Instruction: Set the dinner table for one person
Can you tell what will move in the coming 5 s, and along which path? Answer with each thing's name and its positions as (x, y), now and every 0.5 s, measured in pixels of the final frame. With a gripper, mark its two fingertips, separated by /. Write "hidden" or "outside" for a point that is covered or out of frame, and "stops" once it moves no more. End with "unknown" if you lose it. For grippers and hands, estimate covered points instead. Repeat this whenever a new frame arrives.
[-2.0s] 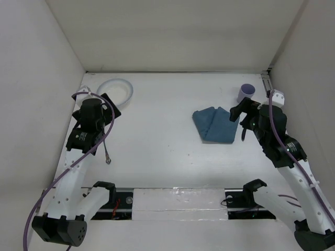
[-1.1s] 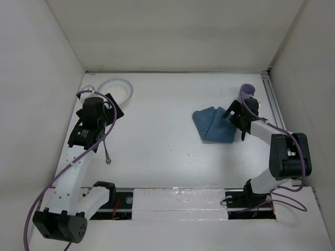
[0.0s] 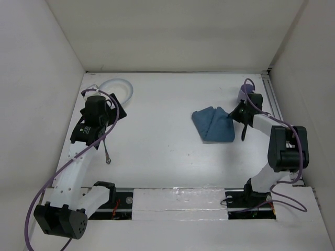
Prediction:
blue cloth placemat: (214, 124) (203, 125) (197, 136) (192, 142) (190, 133) (189, 104) (189, 101) (189, 101) (189, 101) (189, 102) (191, 104)
robot's left gripper: (103, 118)/(122, 109) (130, 117)/(144, 108) (166, 134)/(179, 125) (175, 131)/(180, 128) (184, 126)/(184, 125) (185, 84)/(189, 81) (169, 100)/(184, 93) (159, 87)/(173, 80) (173, 93)/(182, 89) (179, 91)/(179, 90) (183, 92)/(183, 92)
robot's right gripper: (229, 115)/(229, 115) (203, 117)/(203, 117) (192, 138)/(192, 138) (187, 148)/(188, 148) (174, 186)/(176, 172) (177, 163)/(188, 152) (192, 130)/(206, 132) (182, 115)/(197, 117) (185, 121)/(198, 122) (194, 120)/(206, 121) (195, 120)/(207, 121)

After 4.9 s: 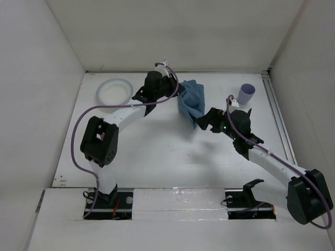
blue cloth placemat: (192, 102) (188, 112) (186, 117) (186, 117) (186, 117) (184, 117) (183, 117) (181, 107) (191, 71) (185, 105) (184, 109)
robot's left gripper: (184, 88)/(184, 88) (177, 126)/(178, 126) (175, 127)/(176, 126) (175, 126)/(175, 126) (175, 126)/(176, 126) (166, 107)/(166, 107) (132, 88)/(133, 87) (139, 59)/(140, 59) (143, 48)/(144, 48) (149, 113)/(155, 109) (154, 80)/(169, 72)
robot's right gripper: (195, 120)/(207, 121) (192, 124)/(204, 125) (183, 137)/(190, 138) (180, 134)/(186, 134) (182, 133)/(182, 133) (198, 119)/(198, 119) (250, 102)/(250, 102) (235, 74)/(235, 74) (239, 53)/(239, 53) (225, 108)/(231, 111) (210, 83)/(224, 89)

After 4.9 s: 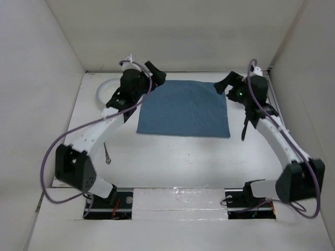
robot's left gripper: (150, 83)/(165, 74) (157, 112)/(171, 103) (154, 113)/(167, 104) (152, 112)/(165, 102) (151, 111)/(164, 102) (149, 108)/(162, 98) (110, 95)/(120, 80) (98, 108)/(105, 93) (102, 103)/(105, 98) (105, 99)/(106, 96) (102, 89)/(102, 89)
robot's right gripper: (215, 85)/(228, 91) (202, 104)/(216, 110) (200, 99)/(214, 103) (197, 94)/(211, 97) (197, 95)/(211, 98) (199, 81)/(214, 84) (186, 95)/(203, 94) (186, 115)/(200, 111) (185, 118)/(199, 114) (187, 118)/(200, 114) (189, 118)/(202, 114)

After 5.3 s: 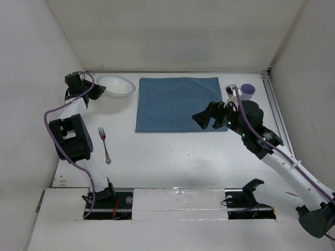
white plate: (116, 85) (142, 78) (166, 86) (184, 93) (183, 97) (182, 99) stops
purple cup: (246, 94) (246, 94) (246, 94) (246, 94) (246, 94) (246, 94) (246, 94) (246, 94) (245, 93) (234, 84) (213, 74)
robot's left gripper: (105, 87)/(105, 87) (153, 76)/(153, 75) (166, 90)/(166, 90) (168, 92)/(168, 92) (168, 98)/(168, 97) (162, 98)/(168, 88) (149, 101)/(159, 90) (112, 79)/(125, 64) (108, 106)/(126, 96) (105, 105)/(122, 96) (103, 106)/(121, 97)
robot's right gripper: (193, 115)/(206, 112) (202, 110)/(216, 109) (202, 111)/(216, 110) (201, 112)/(215, 110) (201, 113)/(215, 112) (201, 114)/(215, 113) (208, 95)/(224, 99) (251, 81)/(265, 92) (255, 92)/(262, 98) (245, 87)/(245, 87) (219, 80)/(219, 80)

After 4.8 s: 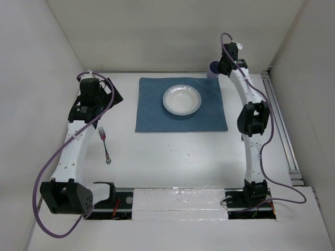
purple cup: (214, 70) (212, 78) stops
black knife: (246, 124) hidden hidden hidden hidden (246, 124) (246, 124) (245, 124) (241, 124) (232, 121) (218, 111)
robot's left gripper: (102, 106)/(120, 96) (104, 107)/(122, 97) (106, 106)/(124, 97) (106, 107)/(124, 97) (97, 113)/(113, 100) (94, 115)/(110, 100) (97, 119)/(112, 105) (97, 117)/(113, 103) (97, 117)/(112, 102) (99, 115)/(116, 102) (102, 112)/(119, 101)
robot's right gripper: (224, 71)/(224, 71) (221, 80)/(221, 80) (218, 79)/(223, 80) (216, 66)/(231, 71) (233, 59)/(250, 68) (244, 107)/(258, 119) (238, 123)/(250, 133) (240, 126)/(247, 132) (242, 127)/(243, 128) (232, 128)/(234, 129) (218, 114)/(220, 114)

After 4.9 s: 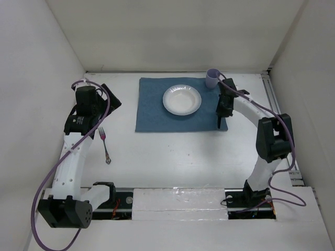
black knife: (219, 111) (212, 110) stops
metal fork: (105, 145) (105, 145) (105, 145) (105, 145) (105, 145) (105, 145) (105, 145) (105, 142) (111, 122) (141, 98) (145, 106)
robot's left gripper: (101, 112)/(118, 100) (103, 112)/(120, 100) (104, 111)/(121, 100) (102, 113)/(119, 101) (109, 144)/(121, 130) (102, 152)/(113, 138) (96, 149)/(106, 137) (101, 141)/(102, 141) (106, 136)/(107, 136) (141, 94)/(142, 94) (146, 104)/(146, 104)
robot's right gripper: (220, 116)/(222, 116) (213, 115)/(215, 115) (215, 115)/(216, 115) (211, 110)/(221, 111) (180, 125)/(190, 124) (173, 129)/(181, 128) (172, 128)/(180, 127) (172, 128)/(180, 127) (173, 128)/(180, 127) (177, 124)/(185, 123) (178, 123)/(186, 123)

